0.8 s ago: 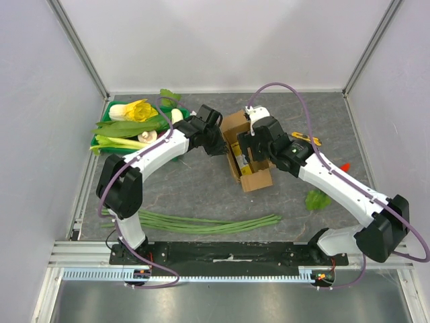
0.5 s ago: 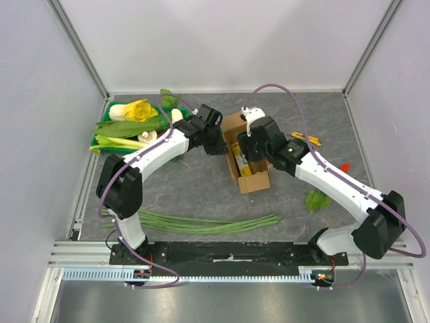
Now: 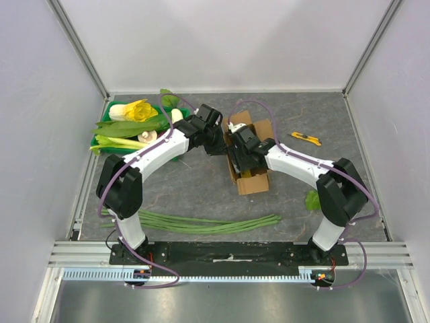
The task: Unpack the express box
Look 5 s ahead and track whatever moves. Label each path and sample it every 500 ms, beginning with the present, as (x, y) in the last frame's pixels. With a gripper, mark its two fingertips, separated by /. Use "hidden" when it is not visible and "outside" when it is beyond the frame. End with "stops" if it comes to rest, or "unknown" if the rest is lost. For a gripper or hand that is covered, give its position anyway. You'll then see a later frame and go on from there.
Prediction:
brown cardboard box: (247, 153) (247, 153) (247, 155) (246, 152) (248, 150) (251, 148) (250, 148) (247, 150) (240, 150) (232, 151) (226, 152)
long yellow carton: (242, 159) (240, 159) (242, 161) (243, 159) (243, 156) (243, 154) (243, 153) (247, 151) (261, 157) (274, 162) (286, 167)
robot's left gripper: (229, 152)/(229, 152) (226, 154)/(226, 154) (226, 155)/(226, 155) (225, 150)/(225, 150) (229, 147)/(229, 147) (230, 147)/(230, 147) (229, 148)/(229, 148) (227, 148)/(227, 148) (217, 147)/(217, 147) (204, 147)/(204, 147) (204, 148)/(209, 147)
robot's right gripper: (238, 167)/(251, 162) (235, 163)/(251, 157) (238, 163)/(246, 160) (238, 156)/(246, 154) (236, 155)/(244, 152) (237, 151)/(245, 149) (238, 148)/(246, 147) (239, 138)/(248, 138) (258, 119)/(268, 119) (278, 139)/(288, 140) (284, 160)/(293, 161)

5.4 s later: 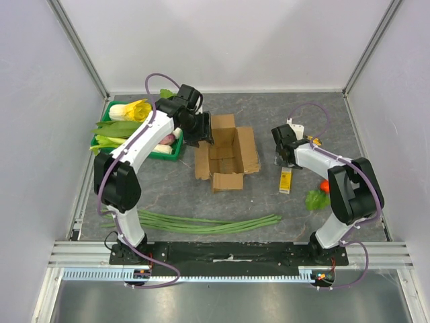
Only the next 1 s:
robot's left gripper: (200, 146)/(213, 144) (187, 141)/(207, 138) (154, 150)/(176, 152)
robot's right gripper: (283, 163)/(296, 165) (282, 141)/(303, 145) (292, 134)/(317, 133)

